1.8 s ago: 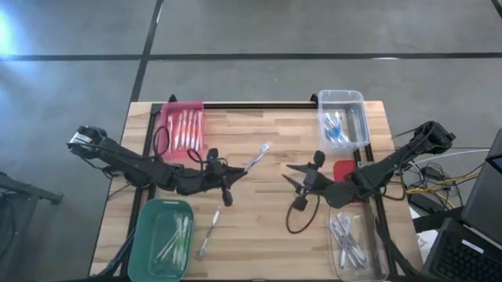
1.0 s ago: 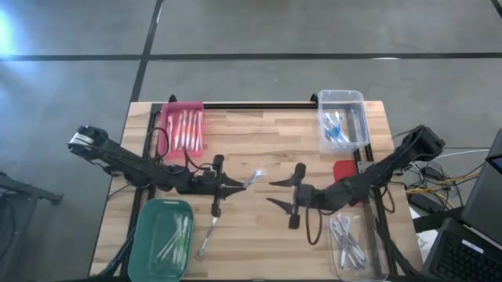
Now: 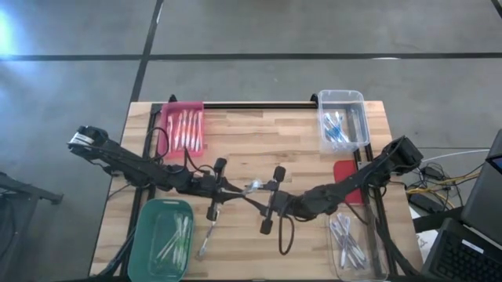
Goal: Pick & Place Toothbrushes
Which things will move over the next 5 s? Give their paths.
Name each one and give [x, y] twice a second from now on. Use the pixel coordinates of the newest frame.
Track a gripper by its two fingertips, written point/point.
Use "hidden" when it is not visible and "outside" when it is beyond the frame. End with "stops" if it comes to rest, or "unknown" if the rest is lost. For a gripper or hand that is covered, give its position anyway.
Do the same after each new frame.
blue wrapped toothbrush: [249, 190] [249, 190] [251, 190] [260, 177] [284, 142] [307, 108] [325, 99] [338, 100] [344, 113] [345, 124] [345, 125]
robot's right gripper: [242, 195]/[244, 186] [243, 191]/[243, 190] [243, 190]/[243, 189] [243, 191]/[243, 190] [269, 169]/[270, 168] [303, 113]/[304, 112] [324, 105]/[325, 104] [341, 104]/[342, 104] [344, 116]/[345, 116] [343, 123]/[344, 123] [343, 125]/[345, 124]

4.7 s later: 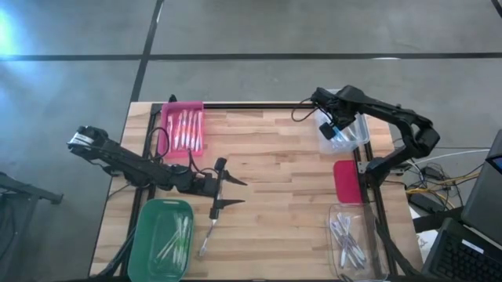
robot's left gripper: [248, 185]/[245, 201] [248, 185]/[246, 201] [248, 184]/[246, 200] [248, 184]/[246, 200] [249, 182]/[247, 198] [236, 177]/[239, 191] [222, 204]/[228, 216] [214, 213]/[222, 222] [210, 208]/[218, 216] [213, 211]/[219, 219] [221, 215]/[222, 217]
robot's right gripper: [343, 125]/[344, 125] [342, 126]/[346, 124] [341, 127]/[347, 122] [343, 121]/[350, 117] [320, 110]/[323, 108] [291, 135]/[292, 133] [288, 141]/[289, 138] stops

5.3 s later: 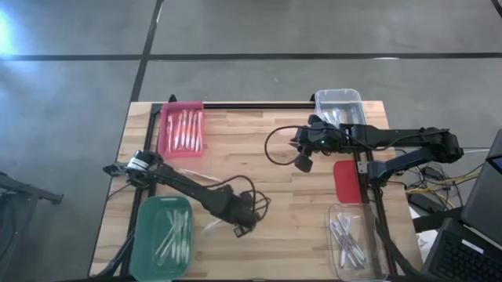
gray wrapped toothbrush: [222, 220] hidden [264, 171] [268, 163] [277, 159] [282, 157] [285, 156] [288, 158] [297, 163] [306, 167] [316, 177]
robot's left gripper: [236, 211]/[236, 212] [266, 197]/[266, 199] [271, 187]/[270, 187] [275, 175]/[274, 175] [284, 174]/[283, 174] [288, 172]/[287, 171] [292, 171]/[290, 170] [291, 172]/[289, 171] [290, 174]/[286, 175] [275, 194]/[273, 201] [258, 183]/[257, 191]
robot's right gripper: [289, 144]/[290, 141] [303, 151]/[304, 150] [297, 161]/[297, 159] [287, 160]/[287, 156] [282, 160]/[283, 152] [281, 160]/[282, 152] [281, 156]/[281, 152] [282, 155]/[282, 154] [287, 152]/[287, 152] [298, 157]/[299, 156] [311, 178]/[311, 177]

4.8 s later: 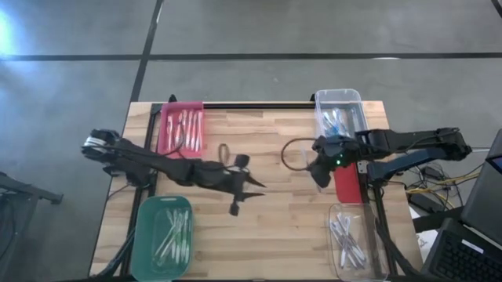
gray wrapped toothbrush: [311, 170] [323, 187] [336, 205] [343, 220] [343, 231] [343, 238] stops
robot's left gripper: [267, 188]/[265, 195] [251, 178]/[250, 185] [250, 177]/[250, 184] [250, 177]/[250, 184] [250, 177]/[250, 184] [250, 177]/[250, 184] [250, 177]/[250, 184] [250, 177]/[250, 184] [250, 178]/[250, 185] [242, 184]/[241, 191] [210, 173]/[209, 179]
robot's right gripper: [306, 168]/[306, 168] [316, 188]/[317, 188] [335, 202]/[336, 202] [354, 225]/[355, 224] [351, 233]/[352, 232] [348, 237]/[350, 237] [347, 238]/[352, 236] [346, 234]/[352, 231] [323, 212]/[326, 211] [307, 180]/[309, 179] [304, 164]/[306, 160]

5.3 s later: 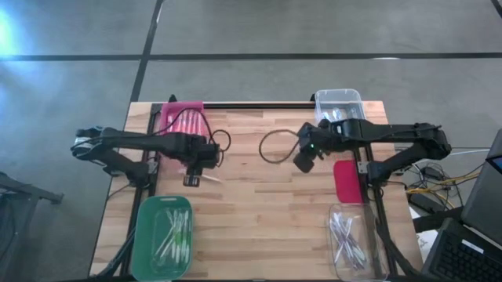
pink wrapped toothbrush: [200, 175] [200, 175] [200, 175] [201, 174] hidden [250, 159] [261, 152] [270, 150] [273, 148] stops
robot's left gripper: [201, 163]/[200, 170] [197, 164]/[194, 172] [201, 169]/[197, 177] [200, 172]/[198, 177] [216, 176]/[216, 177] [247, 164]/[247, 164] [264, 153]/[264, 153] [274, 153]/[273, 153] [277, 150]/[277, 150] stops
robot's right gripper: [300, 150]/[304, 146] [295, 135]/[299, 129] [294, 133]/[298, 128] [295, 132]/[297, 129] [297, 132]/[298, 131] [311, 133]/[313, 131] [294, 154]/[296, 151] [288, 164]/[288, 160] [282, 166]/[282, 161] [274, 167]/[274, 163] [275, 165]/[275, 164]

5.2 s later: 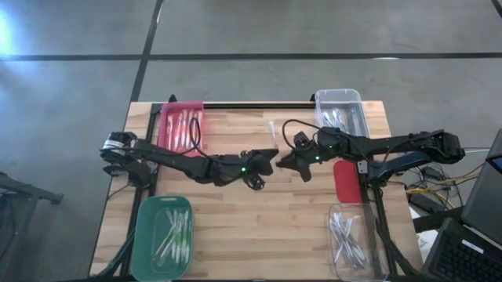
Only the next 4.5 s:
pink wrapped toothbrush: [275, 146] [287, 139] [294, 136] [292, 140] [288, 143] [284, 144] [283, 144] [281, 142] [269, 129] [257, 117]
robot's left gripper: [278, 150]/[276, 150] [262, 154]/[261, 162] [266, 147]/[266, 154] [266, 144]/[266, 153] [272, 140]/[272, 149] [282, 138]/[283, 147] [288, 139]/[288, 146] [288, 143]/[288, 145] [288, 144]/[288, 145] [269, 126]/[269, 127]
robot's right gripper: [276, 164]/[275, 164] [293, 153]/[293, 152] [289, 146]/[289, 145] [288, 150]/[288, 149] [282, 151]/[282, 150] [280, 153]/[280, 152] [279, 153]/[279, 152] [279, 153]/[279, 152] [279, 155]/[280, 151] [281, 157]/[283, 146]

